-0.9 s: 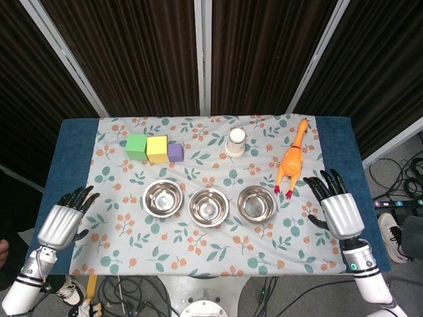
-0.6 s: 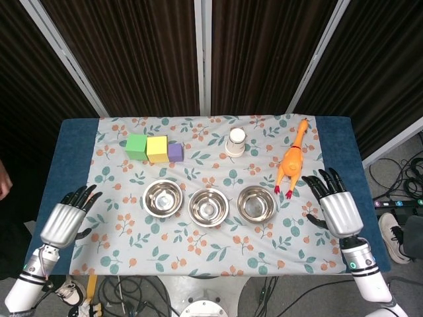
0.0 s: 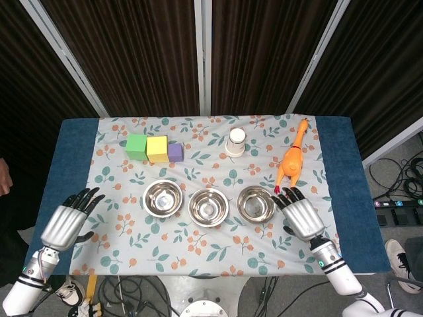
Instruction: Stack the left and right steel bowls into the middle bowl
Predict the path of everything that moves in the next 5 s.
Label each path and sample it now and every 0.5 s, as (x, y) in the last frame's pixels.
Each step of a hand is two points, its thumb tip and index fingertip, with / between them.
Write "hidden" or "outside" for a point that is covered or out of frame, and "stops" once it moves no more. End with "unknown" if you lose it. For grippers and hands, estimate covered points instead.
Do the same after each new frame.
steel bowl: (256, 204) (256, 204) (256, 204) (252, 204) (246, 200) (220, 198) (209, 209) stops
left robot hand: (93, 233)/(104, 196) (91, 235)/(103, 198) (93, 236)/(105, 199) (93, 236)/(106, 199) (93, 235)/(105, 198) (90, 234)/(102, 196) (89, 235)/(100, 197) (97, 238)/(113, 204) (113, 238)/(133, 210) (131, 232)/(153, 210) (145, 225)/(164, 208)
right robot hand: (284, 227)/(272, 197) (266, 228)/(252, 204) (256, 224)/(247, 204) (255, 223)/(245, 204) (249, 219)/(238, 202) (224, 216)/(214, 200) (222, 218)/(212, 200) (241, 210)/(228, 184) (261, 200)/(249, 171) (276, 193)/(266, 162) (284, 189)/(275, 158)

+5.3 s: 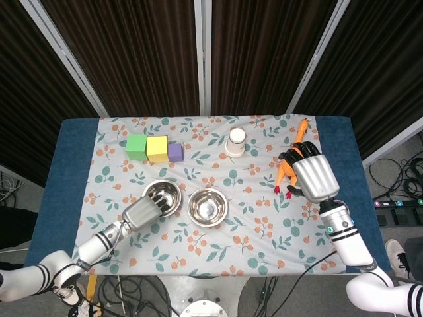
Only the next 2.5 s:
steel bowl: (162, 198) (163, 199) (168, 200) (171, 199) (195, 201) (208, 205)
left robot hand: (153, 220)/(169, 207) (160, 219)/(171, 206) (163, 218)/(174, 205) (166, 217)/(177, 203) (188, 219)/(201, 205) (194, 217)/(206, 203)
right robot hand: (288, 187)/(279, 157) (290, 189)/(282, 158) (294, 189)/(286, 158) (295, 188)/(288, 157) (303, 185)/(297, 153) (308, 184)/(305, 152)

